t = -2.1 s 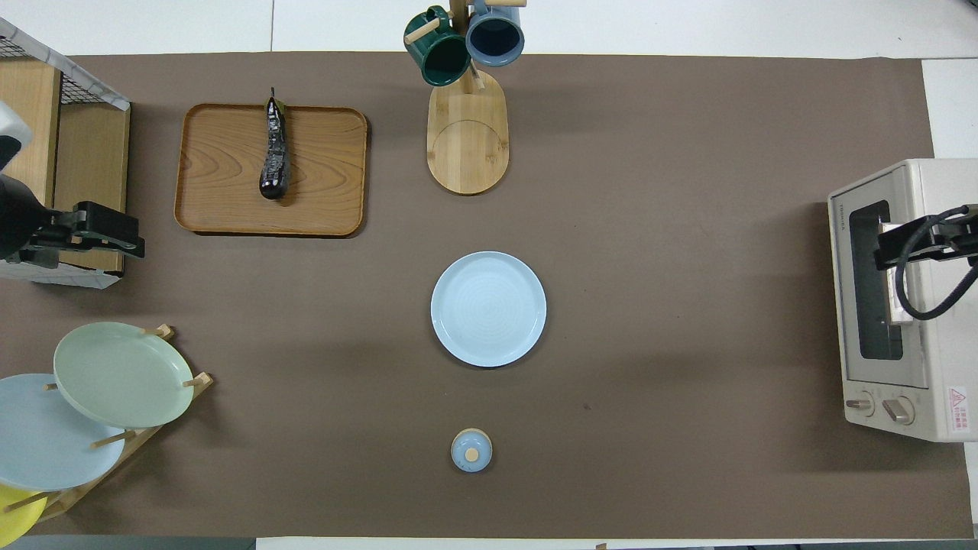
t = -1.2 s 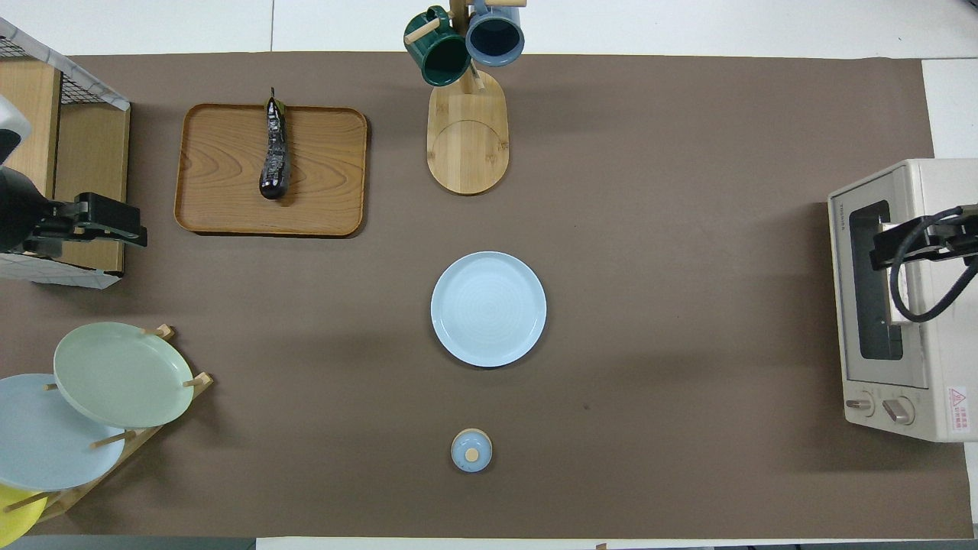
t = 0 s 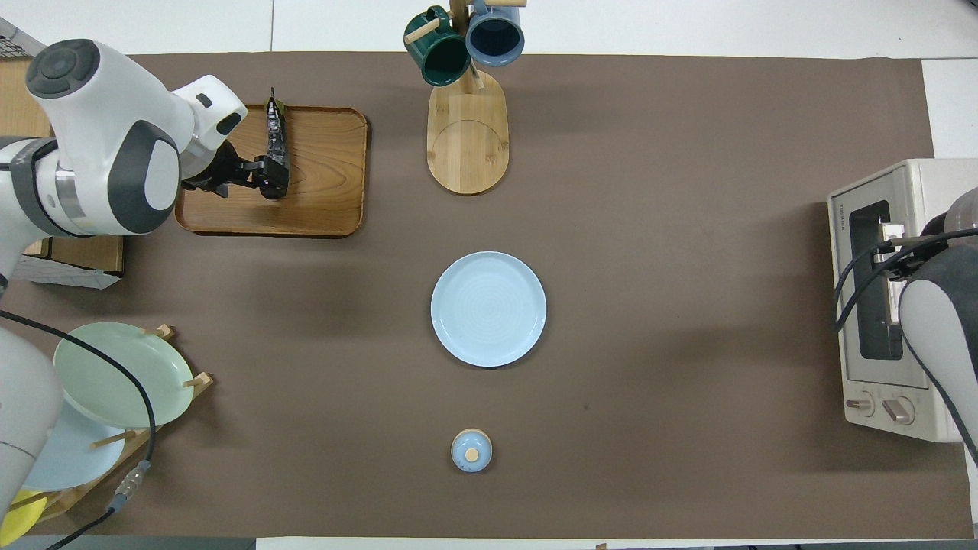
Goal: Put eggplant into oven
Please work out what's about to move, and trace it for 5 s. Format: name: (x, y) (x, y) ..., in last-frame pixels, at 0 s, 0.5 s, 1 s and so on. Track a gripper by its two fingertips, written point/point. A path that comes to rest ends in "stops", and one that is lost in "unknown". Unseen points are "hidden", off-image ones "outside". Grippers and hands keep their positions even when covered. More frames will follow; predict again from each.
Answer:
dark purple eggplant: (275, 150) (275, 150) (275, 150) (272, 146) (288, 154) (359, 202) (458, 268) (490, 292) (495, 296) hidden hidden
toaster oven door with glass window: (879, 280) (879, 280) (877, 280) (844, 280) (812, 283) (795, 286) stops
robot's left gripper: (279, 185)/(226, 187) (296, 186)/(245, 185) (297, 191)/(249, 190) (285, 189)/(264, 188) (268, 194)/(245, 193) (383, 272)/(356, 271) (473, 333)/(449, 329) (506, 350)/(484, 346) (506, 342)/(475, 338) (414, 276)/(354, 275) (244, 213)/(180, 218)
robot's right gripper: (896, 272)/(895, 272) (909, 278)/(908, 278) (899, 282)/(899, 282) (847, 283)/(847, 283) (760, 284)/(760, 284) (733, 288)/(732, 288) (731, 288)/(730, 288) (702, 286)/(701, 286) (685, 286)/(680, 285) (617, 274)/(596, 273) (450, 280)/(429, 279)

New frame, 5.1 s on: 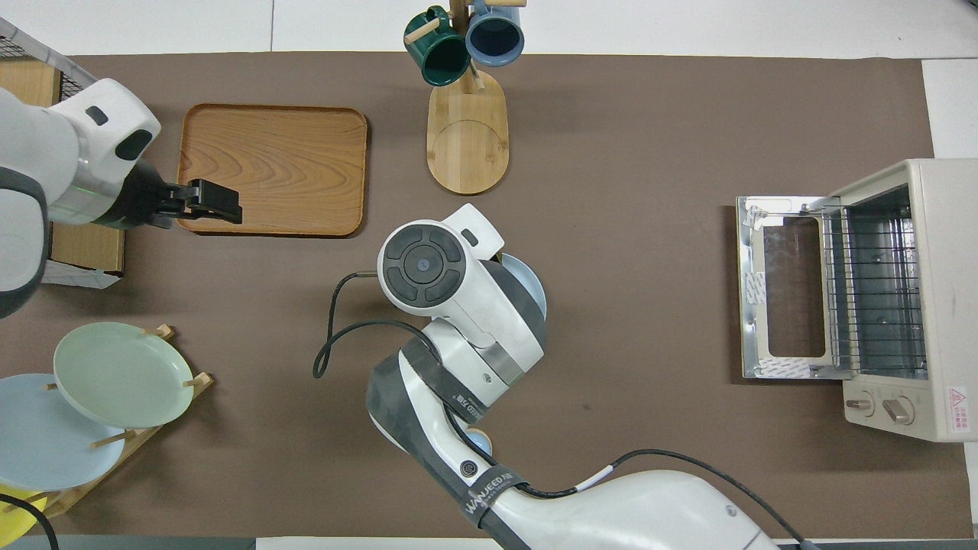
dark purple eggplant: hidden (495, 296) (495, 296) (496, 296) (501, 299) (530, 301) (575, 295) hidden hidden hidden hidden
light blue plate: (489, 309) (489, 309) (489, 309) (490, 309) (494, 310) (525, 307) (570, 298) hidden hidden hidden hidden
robot's left gripper: (234, 211)/(168, 216) (175, 243)/(99, 247) (161, 263)/(84, 268) (139, 253)/(58, 258) (142, 262)/(63, 264) stops
robot's right gripper: (445, 279)/(425, 278) (434, 305)/(411, 306) (449, 316)/(426, 317) (449, 318)/(430, 319) (441, 316)/(437, 317) (462, 314)/(460, 314) (551, 290)/(549, 290) (719, 265)/(717, 266) (797, 273)/(795, 274) (799, 287)/(797, 288) (808, 292)/(806, 292)

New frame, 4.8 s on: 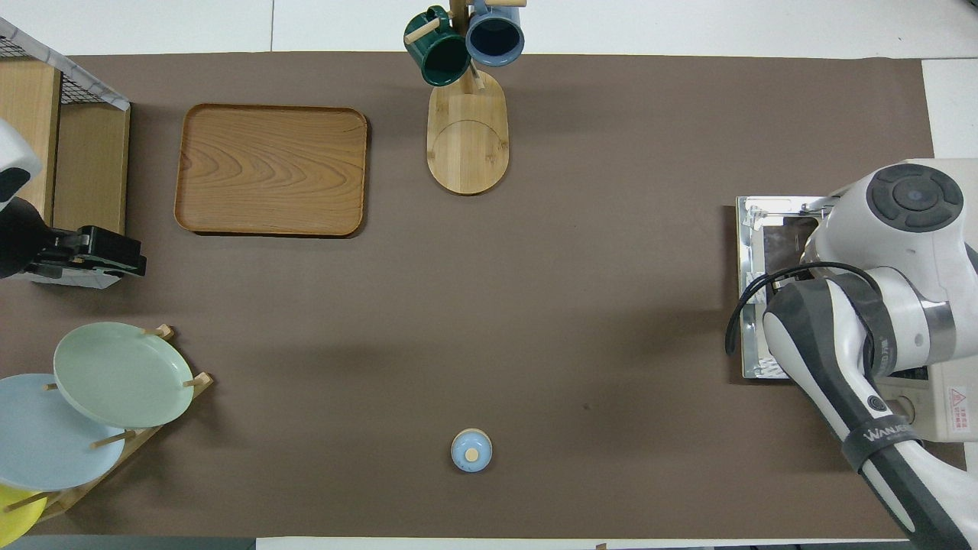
toaster oven door with glass window: (793, 287) (793, 287) (793, 287) (793, 287) (793, 287) (793, 287) (793, 287) (793, 287) (795, 286) hidden (848, 278)
robot's right gripper: (805, 290)/(804, 291) (819, 295)/(812, 296) (815, 292)/(800, 295) (753, 280)/(752, 281) (717, 287)/(716, 287) (715, 294)/(715, 294) (727, 292)/(726, 292) (732, 291)/(732, 291) (741, 285)/(740, 286) (785, 268)/(784, 268) (835, 265)/(834, 265)

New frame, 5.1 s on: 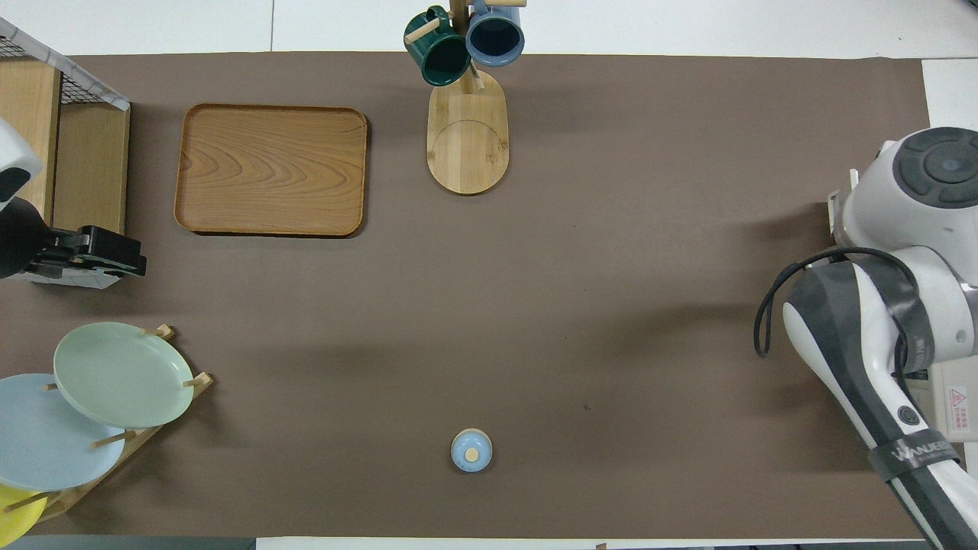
toaster oven door with glass window: (848, 278) (877, 279) stops
robot's right gripper: (841, 264)/(840, 265) (890, 287)/(887, 287) (947, 287)/(929, 291) (966, 269)/(888, 283) (942, 272)/(860, 283) (954, 266)/(869, 274) (969, 264)/(883, 272) (976, 261)/(890, 268) (975, 257)/(888, 264) (954, 243)/(871, 249) (957, 240)/(873, 247)

